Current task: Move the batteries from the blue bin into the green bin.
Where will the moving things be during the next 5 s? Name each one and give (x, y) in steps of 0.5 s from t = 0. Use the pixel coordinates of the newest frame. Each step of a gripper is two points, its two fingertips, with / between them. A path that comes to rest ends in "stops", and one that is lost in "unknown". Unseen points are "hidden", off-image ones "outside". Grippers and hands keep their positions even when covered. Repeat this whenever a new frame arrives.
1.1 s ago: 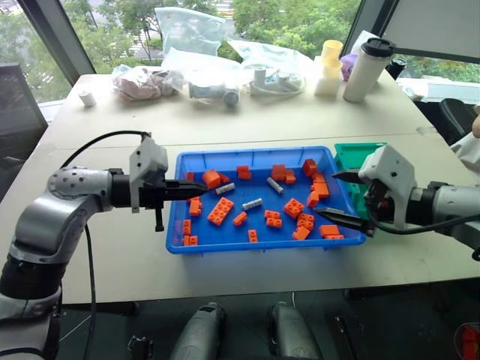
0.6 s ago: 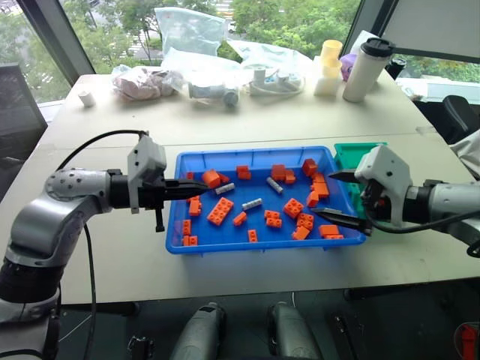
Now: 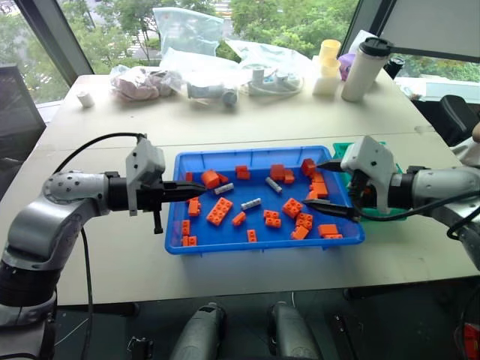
gray battery: (223, 188) (220, 189) (217, 188) (259, 163) (329, 125) hidden hidden hidden hidden (373, 193) hidden
gray battery: (251, 204) (248, 204) (246, 204) (246, 203) (248, 203) (247, 203) (246, 203) (259, 179) (311, 162) (361, 194) (364, 197)
orange toy brick: (210, 178) (206, 179) (203, 178) (199, 175) stops
left gripper: (206, 188)/(203, 191) (199, 184)/(197, 187) (195, 180)/(192, 183) (199, 179)/(196, 183) (207, 178)/(204, 182) (210, 178)/(207, 182) (213, 178)/(210, 182) (215, 178)/(211, 182) (218, 178)/(214, 181) stops
right gripper: (301, 202)/(316, 166) (250, 196)/(259, 169) (216, 194)/(222, 179) (259, 167)/(262, 160) (319, 143)/(323, 134) (288, 173)/(292, 156) (258, 203)/(262, 179) (253, 186)/(259, 170) (306, 158)/(317, 147) (319, 174)/(338, 155) (265, 179)/(284, 159)

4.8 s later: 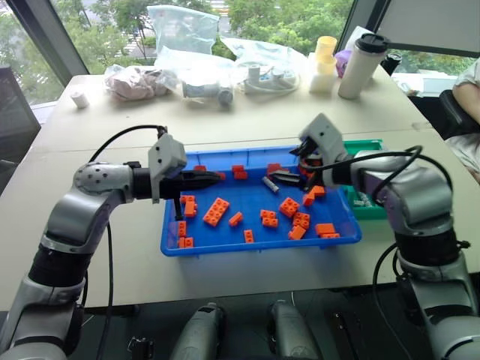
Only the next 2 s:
gray battery: (271, 184) (266, 187) (262, 189) (355, 156) (375, 187)
right gripper: (268, 175)/(289, 152) (262, 184)/(276, 170) (258, 192)/(264, 184) (354, 162)/(359, 150) (357, 172)/(378, 152)

